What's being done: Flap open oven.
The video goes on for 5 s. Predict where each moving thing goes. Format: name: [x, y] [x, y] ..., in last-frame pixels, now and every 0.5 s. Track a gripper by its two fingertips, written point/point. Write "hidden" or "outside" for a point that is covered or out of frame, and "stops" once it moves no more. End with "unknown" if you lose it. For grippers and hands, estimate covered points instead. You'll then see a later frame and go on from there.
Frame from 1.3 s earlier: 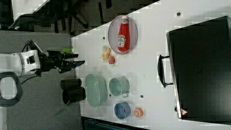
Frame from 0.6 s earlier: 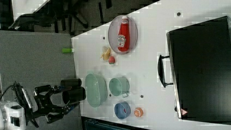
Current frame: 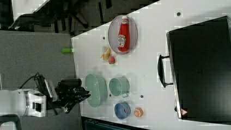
oven door with black handle: [170, 71] [170, 71] [170, 71] [170, 71] [170, 71] [170, 71] [169, 71] [165, 71] [163, 70] stops
robot gripper: [89, 92]/[91, 95] [105, 85]/[107, 88] [126, 79]/[128, 82] [155, 77]/[158, 79] [161, 76]/[164, 77] [166, 76]/[170, 75] [164, 74]/[167, 73] [159, 73]/[159, 73] [154, 72]/[154, 72] [155, 73]/[155, 74] [156, 74]/[156, 75]

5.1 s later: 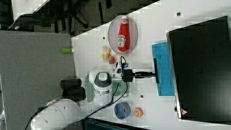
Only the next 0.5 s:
robot gripper: [156, 75]/[156, 75] [139, 67]/[140, 69]

